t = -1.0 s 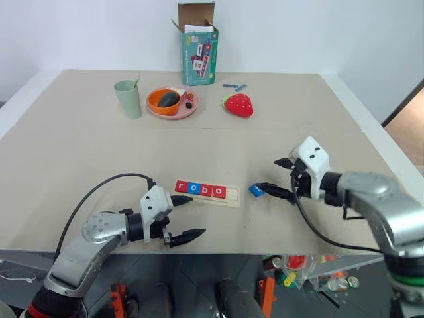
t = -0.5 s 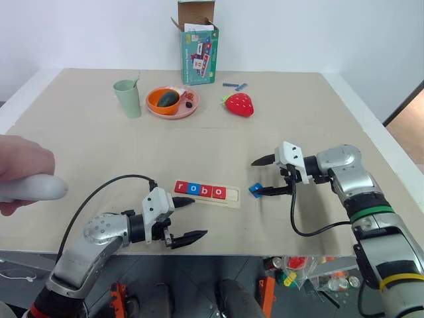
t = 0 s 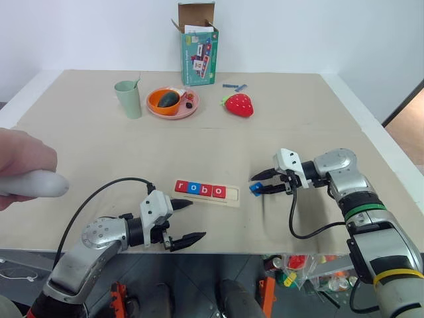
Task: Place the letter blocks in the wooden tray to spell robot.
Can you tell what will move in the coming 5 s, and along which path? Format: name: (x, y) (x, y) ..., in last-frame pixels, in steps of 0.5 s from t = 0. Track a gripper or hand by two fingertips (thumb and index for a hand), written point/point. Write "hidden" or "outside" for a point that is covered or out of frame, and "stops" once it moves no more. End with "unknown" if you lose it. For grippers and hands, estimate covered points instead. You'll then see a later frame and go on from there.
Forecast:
blue letter t block: (257, 189) (257, 189) (258, 189) (257, 189) (256, 189) (256, 189) (248, 178) (238, 180) (237, 187) (233, 190) (231, 189)
right gripper: (250, 180)/(253, 191) (253, 179)/(256, 190) (246, 166)/(246, 187) (253, 178)/(253, 204) (250, 177)/(251, 203) (248, 182)/(248, 196) (242, 170)/(240, 184) (236, 173)/(227, 184) (237, 180)/(226, 189) (233, 184)/(223, 193) (230, 183)/(219, 193)
human hand on the left: (53, 168)/(3, 206) (59, 167)/(3, 206) (34, 200)/(0, 232) (66, 187)/(13, 221) (72, 182)/(24, 215) (74, 184)/(25, 216) outside outside outside outside outside

